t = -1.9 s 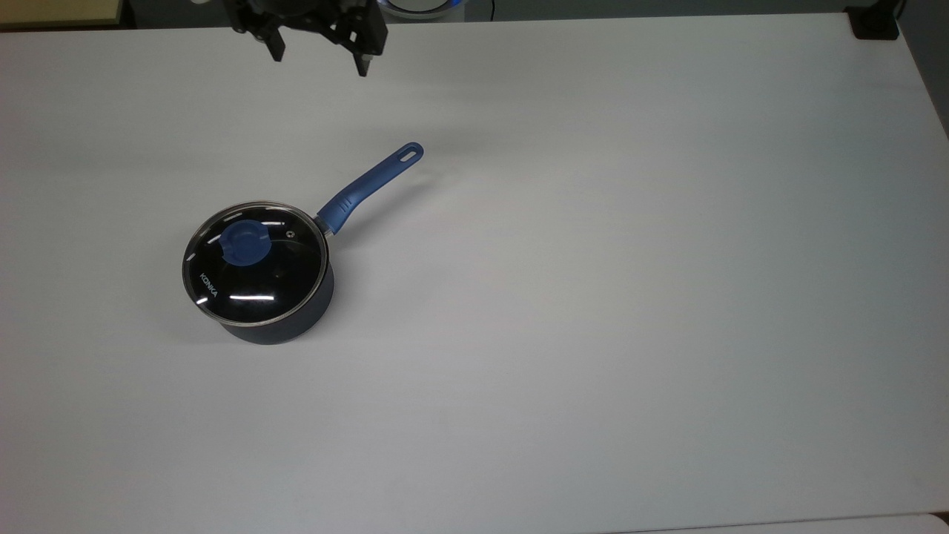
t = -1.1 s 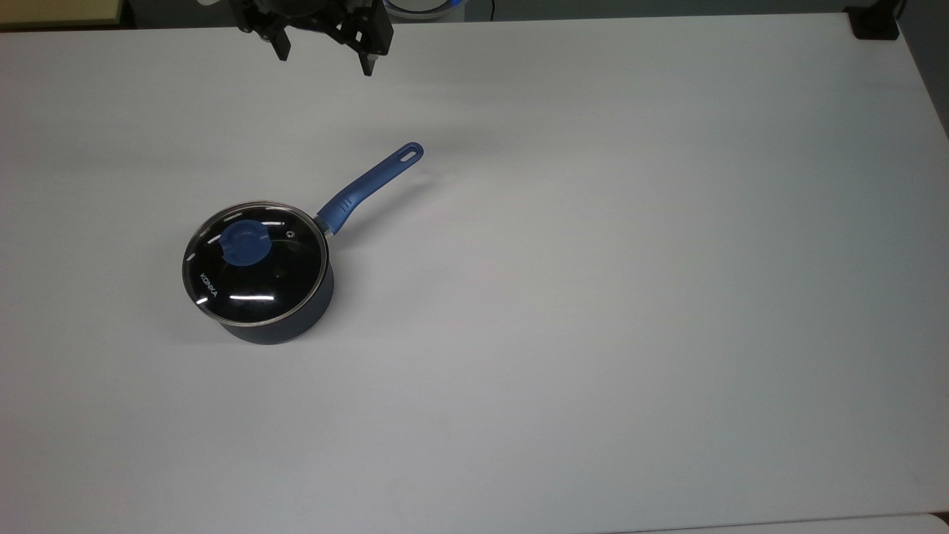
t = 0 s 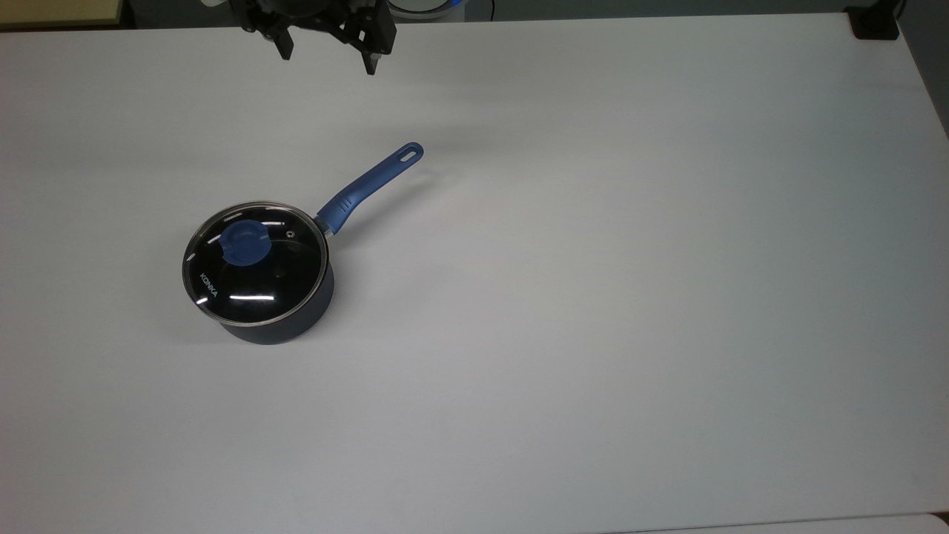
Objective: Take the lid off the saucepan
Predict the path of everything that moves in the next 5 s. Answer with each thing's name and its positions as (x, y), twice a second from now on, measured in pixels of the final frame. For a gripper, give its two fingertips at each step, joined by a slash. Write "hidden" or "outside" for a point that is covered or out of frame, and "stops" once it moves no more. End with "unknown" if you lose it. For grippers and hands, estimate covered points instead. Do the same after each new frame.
gripper: (292, 53)/(369, 67) (289, 53)/(366, 67) (260, 72)/(337, 89) (239, 114)/(315, 132) (220, 137)/(295, 156) (217, 181)/(292, 200) (192, 210)/(269, 220) (189, 238)/(266, 240) (202, 244)/(279, 243) (214, 249)/(290, 245) (221, 252)/(286, 248)

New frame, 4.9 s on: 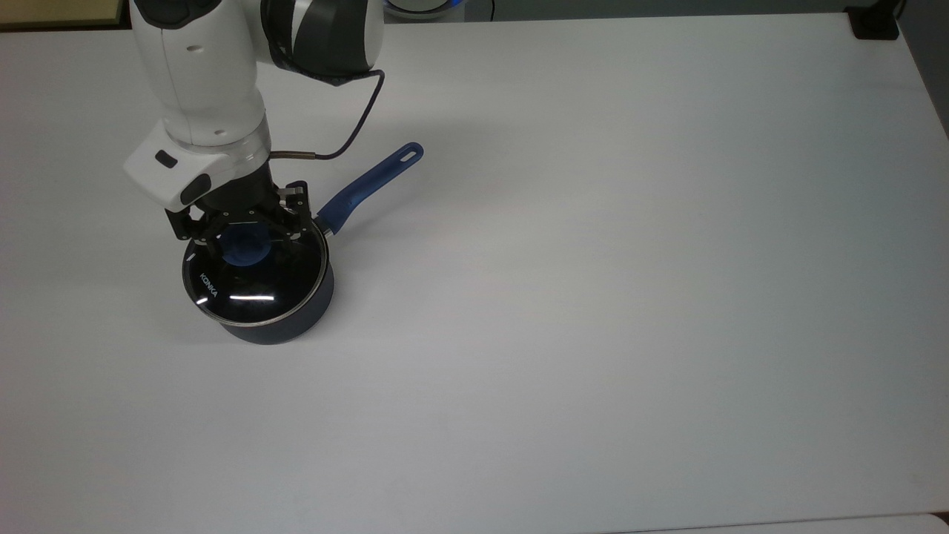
glass lid with blue knob: (254, 261) (257, 260) (258, 260) (260, 260) (264, 256) (312, 243) (398, 213) (488, 166) (499, 157) stops
gripper: (220, 252)/(287, 247) (225, 253)/(282, 249) (229, 254)/(277, 250) (229, 254)/(278, 251) (230, 247)/(279, 243) (279, 237)/(330, 229) (371, 206)/(421, 192) (470, 161)/(514, 143) (500, 158)/(536, 141) (487, 155)/(521, 139) (493, 160)/(527, 146)

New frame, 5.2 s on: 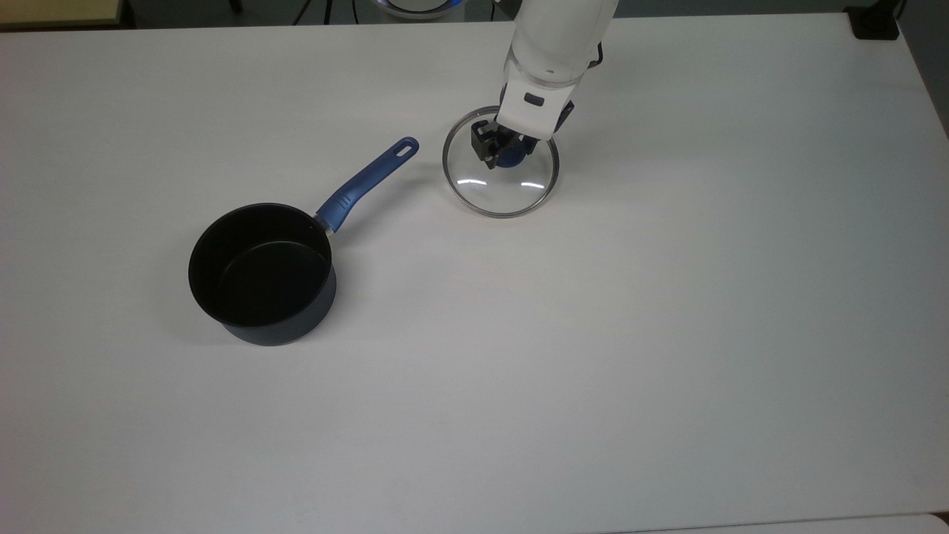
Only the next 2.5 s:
gripper: (495, 163)/(528, 150) (497, 164)/(530, 153) (493, 169)/(536, 155) (475, 147)/(535, 135) (371, 98)/(445, 100) (327, 75)/(403, 82)

